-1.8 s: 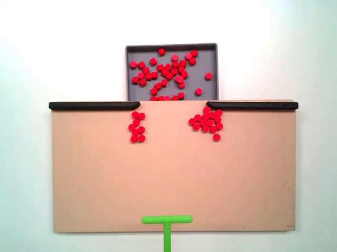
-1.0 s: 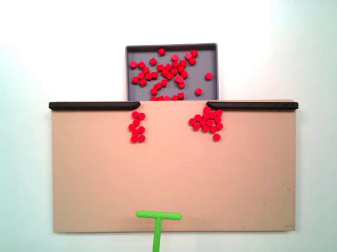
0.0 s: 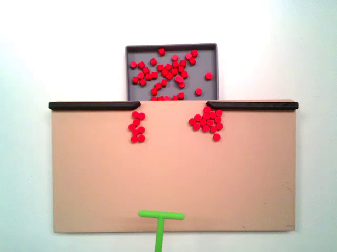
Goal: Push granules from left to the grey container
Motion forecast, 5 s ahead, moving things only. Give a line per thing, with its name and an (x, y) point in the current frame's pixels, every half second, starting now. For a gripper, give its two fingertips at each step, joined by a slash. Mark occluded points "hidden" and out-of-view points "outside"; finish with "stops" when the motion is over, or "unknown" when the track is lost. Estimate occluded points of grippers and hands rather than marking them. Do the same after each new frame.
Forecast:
green T-shaped pusher: (161, 231) (161, 231) (164, 233) (172, 236) (161, 239) (147, 236) (122, 207) (108, 172) (102, 159) (97, 146) (97, 143)
black robot gripper: outside outside outside outside outside outside (85, 217)/(93, 237) (68, 175)/(74, 195) (64, 159)/(68, 178) (61, 143)/(63, 161) (63, 138)/(64, 156)

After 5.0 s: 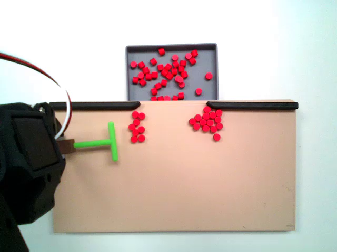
green T-shaped pusher: (97, 143) (95, 135) (97, 137) (100, 137) (106, 135) (115, 132) (120, 131) (122, 131) (129, 128) (132, 125) (134, 122)
red cylindrical granule: (135, 114) (135, 114) (135, 114) (135, 114) (135, 114) (135, 114) (139, 114) (140, 113) (146, 111) (149, 110) (151, 108)
red cylindrical granule: (142, 116) (142, 116) (142, 116) (142, 116) (142, 116) (142, 115) (146, 115) (146, 115) (152, 114) (155, 112) (157, 111)
red cylindrical granule: (136, 122) (136, 122) (136, 122) (136, 122) (136, 122) (139, 121) (141, 120) (141, 120) (147, 118) (151, 117) (153, 115)
red cylindrical granule: (132, 128) (132, 128) (132, 128) (132, 128) (132, 128) (136, 127) (140, 127) (142, 127) (149, 125) (153, 123) (155, 122)
red cylindrical granule: (141, 130) (141, 130) (141, 130) (141, 130) (141, 130) (142, 130) (147, 129) (148, 129) (156, 127) (160, 126) (163, 125)
red cylindrical granule: (135, 133) (135, 133) (135, 133) (135, 133) (135, 133) (136, 133) (141, 133) (142, 133) (150, 132) (155, 131) (158, 130)
red cylindrical granule: (134, 139) (134, 139) (134, 139) (134, 139) (134, 139) (137, 140) (142, 140) (144, 140) (151, 138) (155, 137) (158, 137)
red cylindrical granule: (142, 138) (142, 138) (142, 138) (142, 138) (142, 138) (143, 139) (148, 138) (150, 138) (158, 136) (162, 136) (165, 136)
black robot gripper: (63, 138)/(64, 156) (61, 130)/(63, 148) (64, 131)/(66, 149) (67, 131)/(69, 149) (73, 130)/(74, 147) (83, 127)/(84, 143) (87, 126)/(90, 142) (89, 126)/(91, 143) (97, 126)/(100, 142) (100, 125)/(105, 141) (102, 123)/(107, 140)

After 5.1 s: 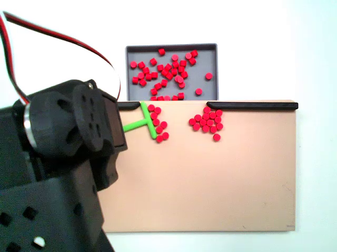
green T-shaped pusher: (135, 125) (136, 126) (140, 121) (145, 117) (151, 113) (157, 110) (150, 137) (139, 171) (140, 224) (160, 248) (173, 245)
red cylindrical granule: (151, 108) (152, 108) (155, 103) (163, 93) (166, 89) stops
red cylindrical granule: (157, 111) (158, 110) (161, 106) (170, 96) (173, 92) stops
red cylindrical granule: (153, 115) (154, 115) (159, 113) (164, 110) (169, 105) (174, 98) stops
red cylindrical granule: (156, 122) (157, 122) (162, 119) (168, 116) (174, 111) (179, 107) (181, 103) (181, 99) stops
red cylindrical granule: (164, 125) (164, 124) (168, 122) (172, 120) (177, 119) (183, 118) stops
red cylindrical granule: (159, 130) (160, 129) (166, 127) (171, 127) stops
black robot gripper: (104, 127)/(109, 143) (105, 129)/(111, 145) (110, 126)/(117, 141) (116, 125)/(124, 139) (122, 123)/(131, 137) (129, 122)/(139, 135) (120, 158)/(135, 171) (107, 204)/(127, 216) outside outside outside

